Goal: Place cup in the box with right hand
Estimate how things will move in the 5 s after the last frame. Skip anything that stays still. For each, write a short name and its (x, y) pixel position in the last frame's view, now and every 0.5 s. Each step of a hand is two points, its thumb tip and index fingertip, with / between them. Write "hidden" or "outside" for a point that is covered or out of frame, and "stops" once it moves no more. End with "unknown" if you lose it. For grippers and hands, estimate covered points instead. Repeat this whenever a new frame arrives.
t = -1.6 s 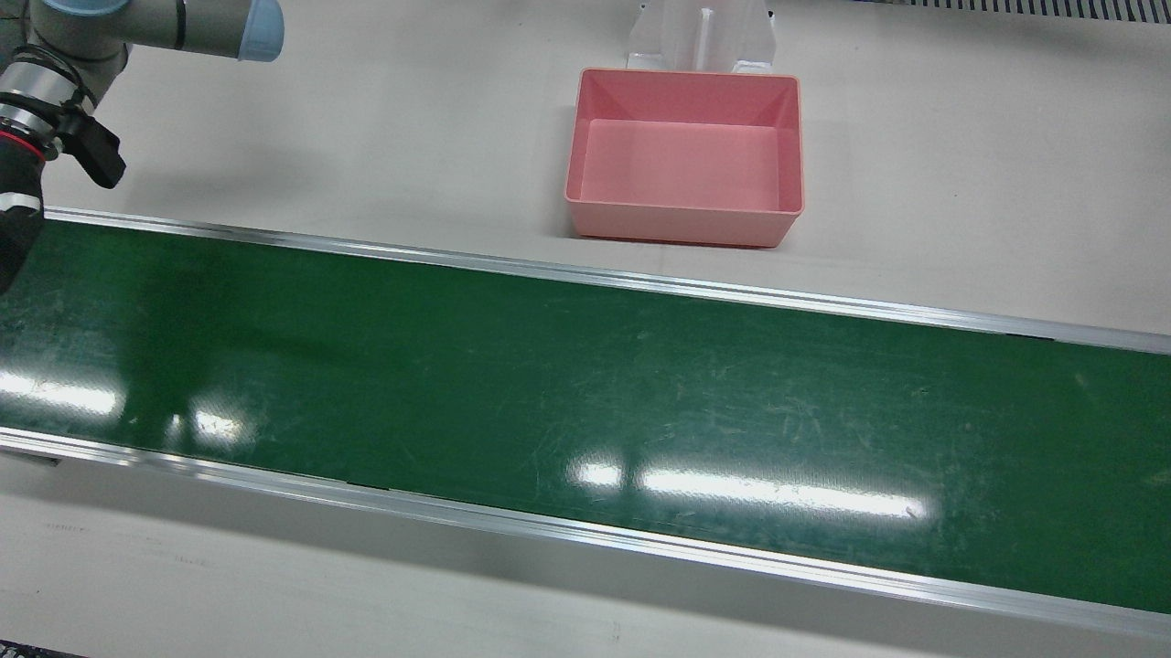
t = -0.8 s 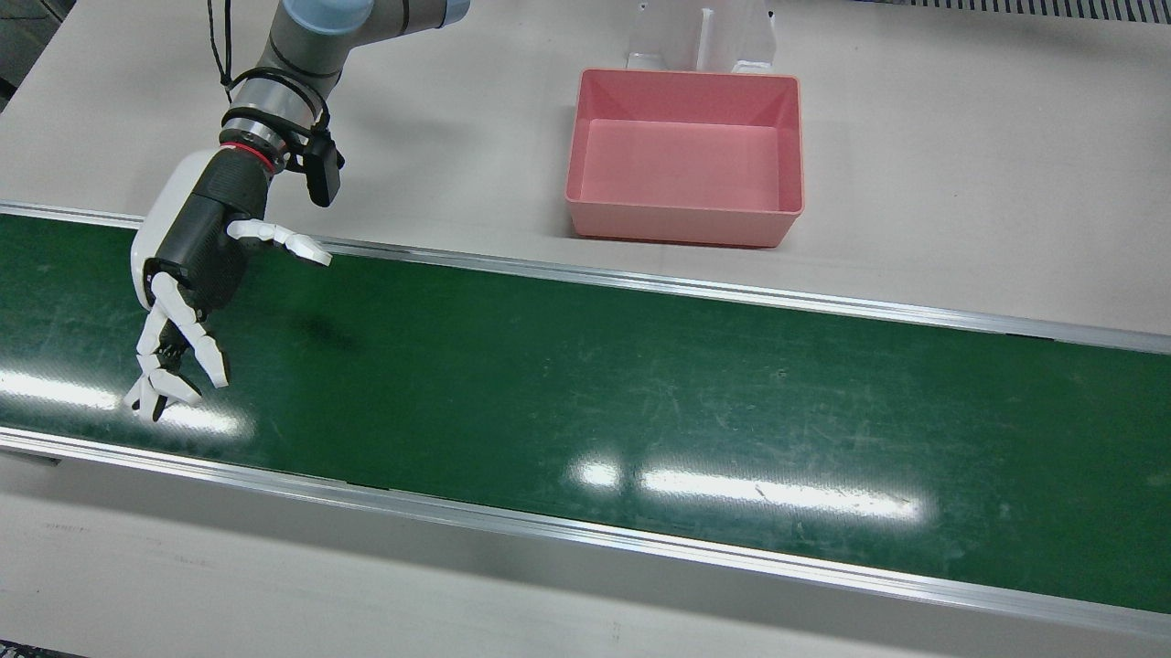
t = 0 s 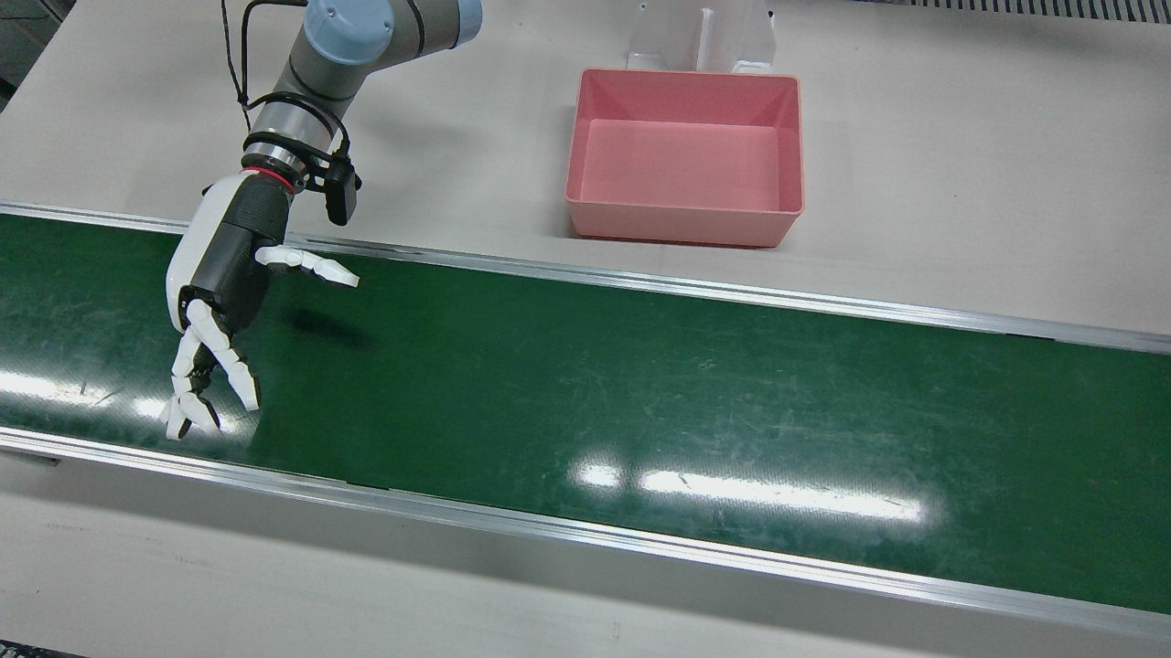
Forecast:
blue plastic cup: hidden hidden hidden (1057, 431) (983, 421) (908, 410) (847, 401) (786, 393) (726, 384) (654, 374) (566, 362)
five-fingered robot hand: (357, 281)/(252, 408) (361, 281)/(251, 410) (365, 281)/(249, 412) (370, 281)/(247, 415) (369, 281)/(251, 412) (368, 281)/(254, 410) (375, 277)/(265, 408) (383, 273)/(276, 407) (391, 269)/(287, 406) (393, 269)/(291, 405) (397, 271)/(297, 404)

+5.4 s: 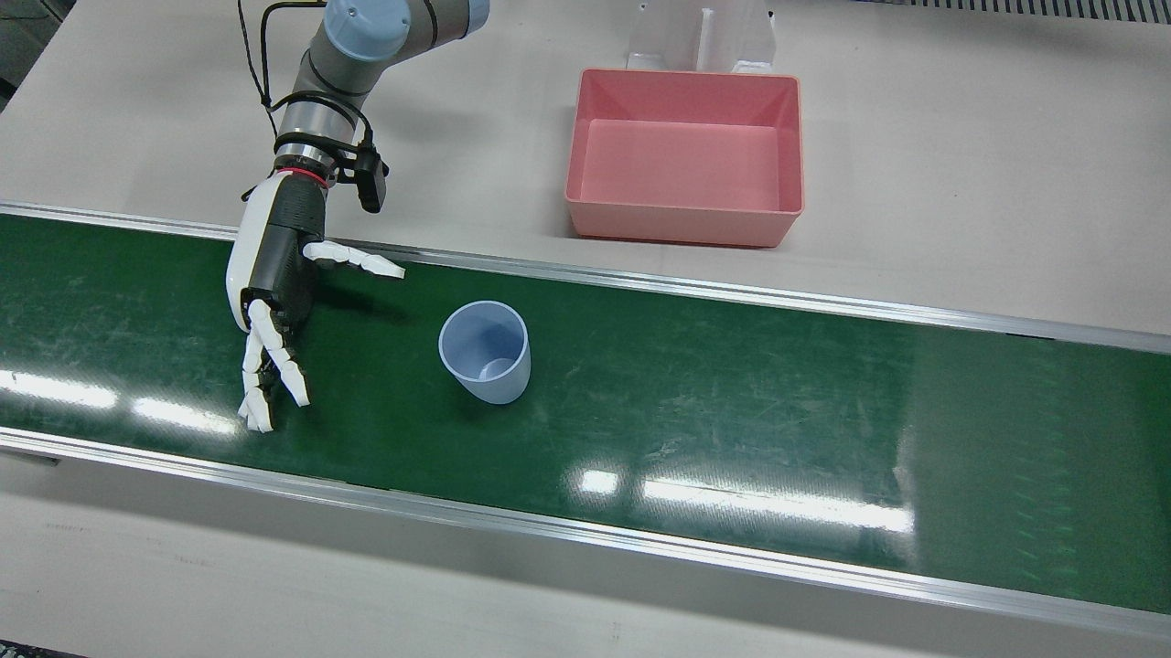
blue plastic cup: (487, 353) (436, 347) (381, 339) (330, 311) (372, 251) (413, 191) (466, 140) (551, 116) (635, 93) (703, 104) (730, 134)
five-fingered robot hand: (403, 274)/(304, 404) (402, 276)/(310, 401) (399, 278)/(313, 398) (402, 269)/(320, 384) (437, 215)/(382, 324) (473, 161)/(444, 264) (517, 113)/(511, 213) (588, 83)/(595, 187) (659, 54)/(678, 161) (679, 20)/(719, 153) (614, 48)/(638, 175)

